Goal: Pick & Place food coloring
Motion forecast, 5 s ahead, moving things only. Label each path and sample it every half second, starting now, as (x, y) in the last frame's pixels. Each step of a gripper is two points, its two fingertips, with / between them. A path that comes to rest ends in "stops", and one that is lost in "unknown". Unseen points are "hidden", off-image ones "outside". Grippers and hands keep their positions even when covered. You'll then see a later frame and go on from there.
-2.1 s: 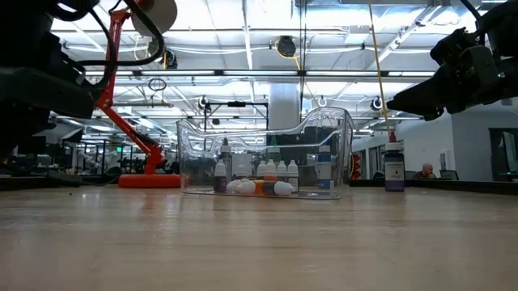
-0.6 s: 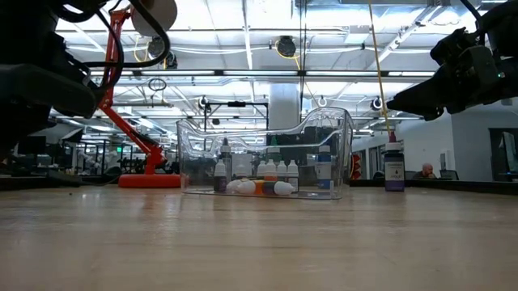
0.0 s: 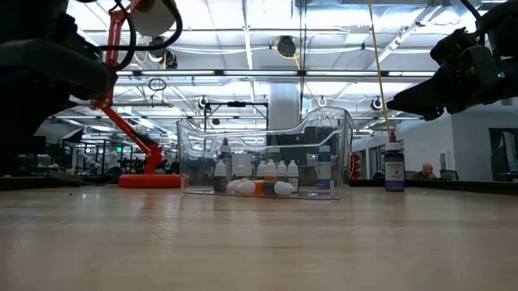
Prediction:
robot's left gripper: outside outside outside outside outside outside outside (80, 121)/(84, 121) (237, 73)/(239, 71) (242, 131)/(243, 130) (245, 158)/(246, 158)

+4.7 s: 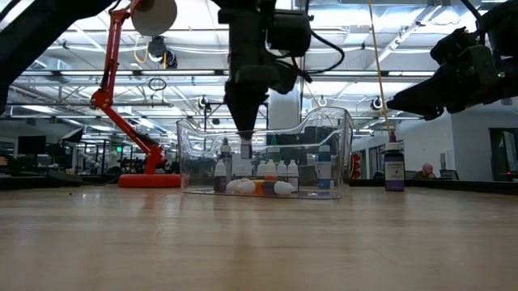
small dark bottle with white cap: (246, 145) (248, 160) (252, 165) (255, 166) (253, 173) stops
robot's left gripper: (245, 140)/(246, 139) (247, 162)/(248, 162) (254, 159)/(255, 158) (255, 160)/(257, 159) (253, 173)/(254, 173) (256, 166)/(262, 164) (204, 122)/(212, 119) (126, 85)/(125, 68) (29, 45)/(12, 31) (54, 46)/(48, 29) (2, 79)/outside

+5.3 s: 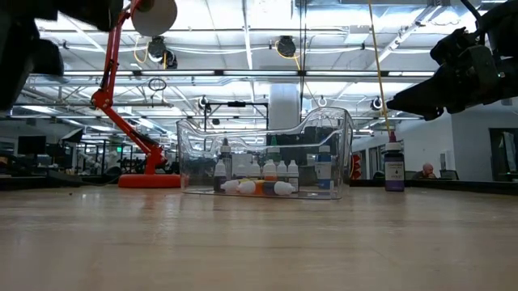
robot's left gripper: (4, 111)/outside outside outside outside outside outside outside (0, 167)/outside outside outside outside

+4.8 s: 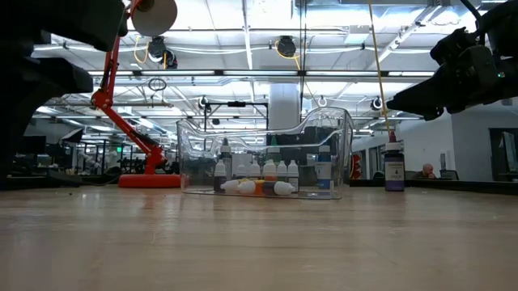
small orange bottle: hidden hidden hidden hidden (78, 120) (219, 34) (219, 106) (225, 146) (232, 154) (238, 141) (231, 144)
robot's left gripper: outside outside outside outside (69, 117)/(57, 116) (219, 31)/(219, 30) (236, 102)/(237, 100) (226, 151)/(227, 150) (233, 153)/(235, 152) (236, 152)/(238, 151) (228, 139)/(230, 139)

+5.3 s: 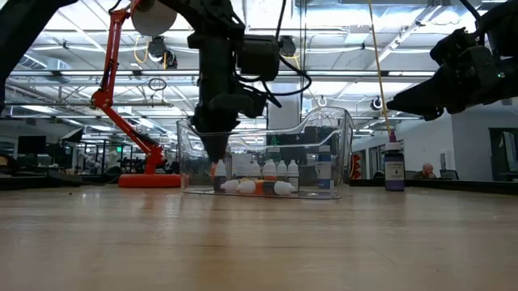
small orange bottle: (216, 167) (227, 174) (228, 174) hidden hidden hidden hidden hidden hidden hidden hidden
robot's left gripper: (217, 166)/(219, 166) (225, 174)/(227, 174) (229, 177)/(232, 177) (223, 149)/(233, 144) (221, 44)/(225, 28) (157, 74)/(145, 54) (133, 81)/(117, 64) stops
robot's right gripper: (393, 104)/(388, 108) (393, 104)/(388, 108) (393, 105)/(389, 110) (393, 105)/(389, 109) (393, 105)/(388, 109) (393, 105)/(388, 109) (393, 105)/(388, 109) (390, 91)/(385, 95) (396, 16)/(390, 30) (378, 71)/(386, 73) (386, 123)/(398, 120)

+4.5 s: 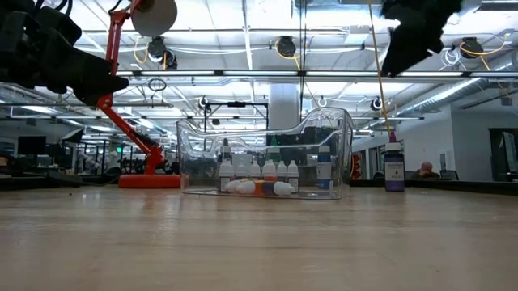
large purple bottle: (394, 165) (394, 165) (394, 165) (386, 158) (376, 149) (335, 106) (320, 125) (305, 145) (308, 161) stops
robot's right gripper: (378, 71)/(386, 73) (386, 123)/(398, 120) (389, 148)/(400, 146) (385, 148)/(396, 146) (381, 146)/(385, 145) (325, 65)/(327, 68) (293, 81)/(294, 84) (294, 123)/(295, 125) (303, 143)/(303, 144) (294, 128)/(296, 130) (318, 114)/(326, 111)

